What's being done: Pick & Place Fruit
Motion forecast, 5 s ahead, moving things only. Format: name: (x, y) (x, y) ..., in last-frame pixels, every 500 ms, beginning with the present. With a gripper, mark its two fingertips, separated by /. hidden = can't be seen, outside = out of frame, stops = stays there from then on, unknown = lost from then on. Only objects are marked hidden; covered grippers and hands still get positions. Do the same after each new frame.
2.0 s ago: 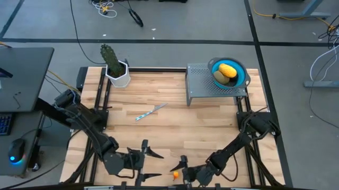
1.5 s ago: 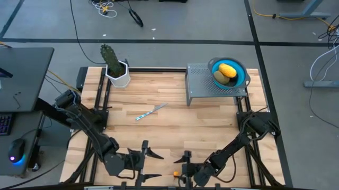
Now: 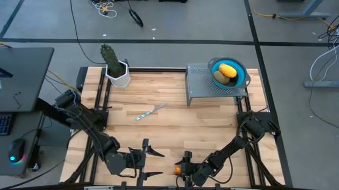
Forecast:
small orange fruit: (177, 170) (177, 170) (177, 169) (177, 170) (176, 169) (175, 163) (183, 141) (193, 111) (212, 89) (227, 71) (227, 71)
robot's left gripper: (165, 157)/(163, 173) (164, 157)/(163, 172) (164, 157)/(163, 172) (164, 157)/(163, 173) (164, 156)/(163, 172) (165, 146)/(166, 161) (169, 130)/(172, 144) (160, 111)/(165, 124) (165, 93)/(170, 105) (170, 87)/(173, 98) (169, 87)/(172, 99)
robot's right gripper: (175, 175)/(175, 165) (175, 175)/(175, 167) (175, 175)/(175, 167) (175, 173)/(175, 168) (173, 172)/(173, 167) (172, 164)/(173, 159) (180, 143)/(181, 138) (191, 113)/(191, 109) (207, 87)/(209, 82) (222, 73)/(225, 69) (223, 71)/(228, 67)

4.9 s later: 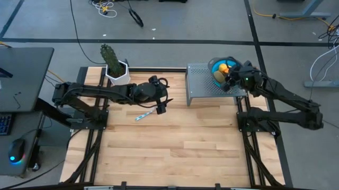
small orange fruit: (227, 71) hidden hidden hidden hidden (231, 84) (231, 84) hidden hidden hidden hidden
robot's left gripper: (169, 87)/(172, 98) (168, 89)/(172, 100) (161, 87)/(166, 97) (154, 95)/(158, 105) (147, 100)/(152, 109) (147, 104)/(151, 112) (149, 109)/(152, 117) (148, 105)/(152, 114) (148, 105)/(151, 112) (149, 106)/(151, 110) (154, 105)/(154, 105)
robot's right gripper: (223, 72)/(227, 68) (224, 71)/(230, 66) (209, 87)/(211, 80) (201, 106)/(200, 98) (196, 109)/(195, 101) (195, 104)/(194, 96) stops

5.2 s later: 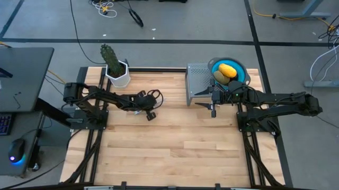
knife with blue patterned handle: (149, 107) (149, 107) (149, 107) (149, 106) (150, 106) (152, 104) (157, 100) (159, 96) (167, 99) (175, 102) (178, 104)
robot's left gripper: (154, 105)/(154, 105) (153, 105)/(153, 108) (149, 103)/(151, 109) (147, 106)/(149, 108) (148, 107)/(148, 108) (154, 103)/(154, 104) (156, 99)/(156, 100) (159, 96)/(159, 97) (166, 99)/(166, 101) (179, 101)/(179, 103) (179, 104)/(179, 105)
robot's right gripper: (195, 103)/(195, 95) (195, 103)/(195, 95) (195, 103)/(195, 95) (195, 103)/(195, 95) (195, 103)/(195, 95) (195, 102)/(195, 94) (195, 101)/(195, 93) (202, 107)/(200, 98) (186, 108)/(185, 100) (182, 111)/(181, 102) (181, 110)/(180, 101)

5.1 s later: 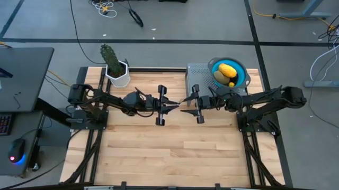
knife with blue patterned handle: (179, 104) (179, 104) (185, 105) (186, 105) (186, 105) (186, 105) (186, 104) (185, 103) (186, 92) (190, 81) (198, 72)
robot's left gripper: (179, 104)/(179, 105) (179, 104)/(179, 106) (184, 104)/(184, 105) (185, 105)/(185, 106) (185, 105)/(185, 107) (186, 106)/(186, 107) (186, 106)/(186, 108) (185, 102)/(185, 105) (179, 93)/(179, 99) (176, 85)/(177, 91) (166, 71)/(169, 75)
robot's right gripper: (181, 110)/(179, 102) (181, 110)/(179, 102) (180, 109)/(179, 100) (180, 109)/(179, 101) (179, 107)/(179, 105) (179, 109)/(179, 106) (179, 108)/(179, 106) (179, 107)/(179, 105) (184, 96)/(184, 95) (189, 86)/(189, 85) (199, 88)/(200, 87)

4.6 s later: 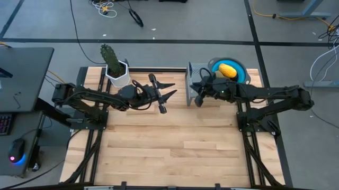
knife with blue patterned handle: (191, 79) (199, 71) (198, 71) (197, 70) (194, 72) (201, 55) (198, 72) (203, 74) (203, 75) (201, 75) (199, 75)
robot's left gripper: (175, 84)/(177, 90) (163, 68)/(166, 72) (160, 59)/(163, 64) (160, 59)/(163, 63) (159, 59)/(162, 63) (159, 59)/(162, 63) (158, 59)/(161, 63) (157, 58)/(160, 62) (157, 59)/(160, 63) (158, 62)/(161, 67) (158, 62)/(161, 66)
robot's right gripper: (190, 86)/(191, 84) (201, 87)/(201, 86) (198, 87)/(199, 87) (198, 85)/(199, 84) (194, 80)/(195, 79) (204, 73)/(205, 72) (198, 85)/(200, 84) (203, 83)/(205, 83) (203, 85)/(204, 85) (202, 84)/(203, 84) (199, 83)/(200, 83)

